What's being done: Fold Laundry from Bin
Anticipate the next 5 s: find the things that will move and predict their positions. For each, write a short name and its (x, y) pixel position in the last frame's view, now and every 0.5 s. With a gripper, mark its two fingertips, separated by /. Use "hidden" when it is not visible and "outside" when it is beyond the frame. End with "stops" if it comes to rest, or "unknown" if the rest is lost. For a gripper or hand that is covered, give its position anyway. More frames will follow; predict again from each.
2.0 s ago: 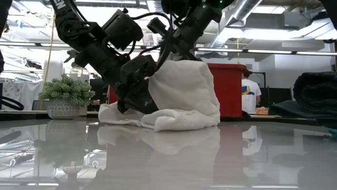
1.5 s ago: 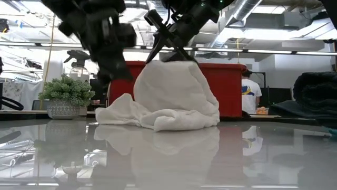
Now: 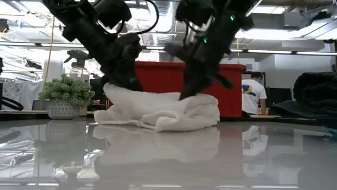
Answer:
white towel: (159, 109) (162, 113) (163, 113) (161, 114) (159, 115) (162, 115) (166, 115) (168, 115) (170, 115) stops
robot's left gripper: (143, 93)/(143, 93) (124, 112)/(124, 112) (124, 112)/(124, 112) (129, 107)/(129, 107) (142, 98)/(142, 98) (140, 124)/(140, 124) (140, 124)/(140, 124) (141, 124)/(141, 124) (145, 123)/(145, 123) stops
robot's right gripper: (179, 105)/(179, 105) (192, 124)/(193, 124) (182, 89)/(184, 90) (167, 120)/(167, 120) (167, 134)/(167, 134) (176, 111)/(178, 113) (188, 61)/(196, 74) (181, 101)/(192, 116) (181, 101)/(191, 117) (166, 73)/(173, 95) (160, 15)/(156, 44)

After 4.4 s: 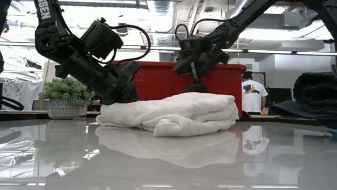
white towel: (171, 115) (171, 115) (171, 115) (171, 115) (171, 115) (171, 115) (168, 115) (163, 114) (158, 113) (157, 115) (152, 115)
robot's left gripper: (145, 123)/(145, 123) (145, 123)/(145, 123) (145, 123)/(145, 123) (145, 123)/(145, 123) (145, 123)/(145, 123) (145, 123)/(145, 123) (149, 117)/(149, 117) (140, 80)/(140, 80) (125, 109)/(128, 100) (127, 127)/(131, 112) (129, 122)/(131, 113)
robot's right gripper: (172, 73)/(178, 96) (160, 33)/(160, 59) outside/(163, 16) (184, 59)/(190, 76) (170, 91)/(182, 102) (167, 118)/(181, 129) (172, 131)/(174, 132) (167, 130)/(169, 131) (165, 130)/(167, 132) (160, 130)/(162, 131) (152, 122)/(153, 123)

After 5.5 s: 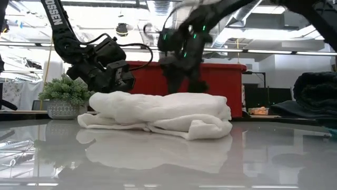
white towel: (159, 114) (160, 114) (160, 114) (160, 115) (157, 113) (182, 102) (208, 71) (234, 40) (269, 18) (287, 6) (310, 7)
robot's left gripper: (128, 125)/(129, 125) (128, 128)/(129, 127) (128, 128)/(128, 127) (130, 126)/(130, 126) (134, 124)/(134, 124) (142, 99)/(142, 99) (177, 48)/(177, 48) (196, 23)/(196, 23) outside outside outside
robot's right gripper: (167, 105)/(183, 113) (197, 77)/(223, 83) (202, 108)/(237, 120) (195, 124)/(224, 140) (198, 127)/(200, 128) (203, 84)/(206, 85) (224, 54)/(226, 55) (258, 26)/(260, 27) outside outside outside

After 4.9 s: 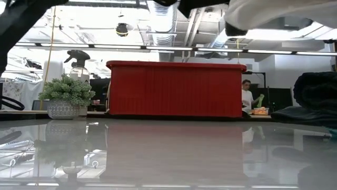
white towel: (308, 0) (319, 35) (324, 45) (324, 50) (319, 64) (319, 64) (317, 75) (316, 86) (315, 86) (312, 83) (312, 82)
robot's left gripper: outside outside outside outside (302, 61)/(313, 41) (252, 82)/(260, 69) (223, 36)/(227, 22) outside outside outside outside
robot's right gripper: outside outside outside outside outside outside (305, 33)/(305, 33) (330, 98)/(331, 98) (315, 45)/(319, 46) outside outside

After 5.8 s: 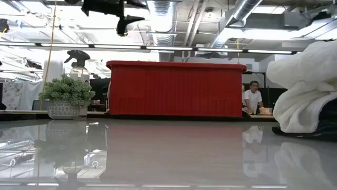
robot's left gripper: (145, 16)/(146, 5) (146, 35)/(149, 25) (147, 36)/(150, 26) (151, 30)/(153, 20) (155, 27)/(158, 18) (155, 28)/(158, 19) (155, 29)/(158, 20) (154, 32)/(158, 23) stops
robot's right gripper: outside outside (207, 9)/(207, 10) (212, 6)/(212, 7) (210, 3)/(211, 8) (210, 3)/(210, 8) (204, 15)/(205, 21) (201, 21)/(203, 27) (199, 25)/(200, 31) (194, 38)/(196, 43) (188, 79)/(194, 83)

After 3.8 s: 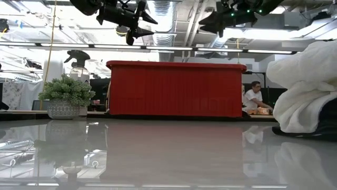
white towel: (312, 82) (312, 82) (312, 82) (312, 82) (312, 82) (312, 87) (312, 90) (311, 88) stops
pale pink cloth: hidden hidden hidden hidden hidden hidden hidden hidden hidden (182, 25) (182, 9)
robot's left gripper: (155, 32)/(158, 23) (155, 32)/(158, 23) (155, 32)/(158, 23) (155, 32)/(158, 23) (155, 33)/(158, 24) (155, 33)/(158, 24) (155, 33)/(158, 24) (154, 33)/(158, 24) (153, 34)/(157, 25) (154, 34)/(158, 25) (157, 13)/(156, 2)
robot's right gripper: (200, 24)/(201, 29) (196, 32)/(198, 37) (189, 60)/(193, 65) (186, 95)/(193, 97) (186, 101)/(193, 101) (194, 108)/(202, 108) (193, 114)/(199, 113) (197, 101)/(197, 101) (192, 70)/(192, 70) outside outside

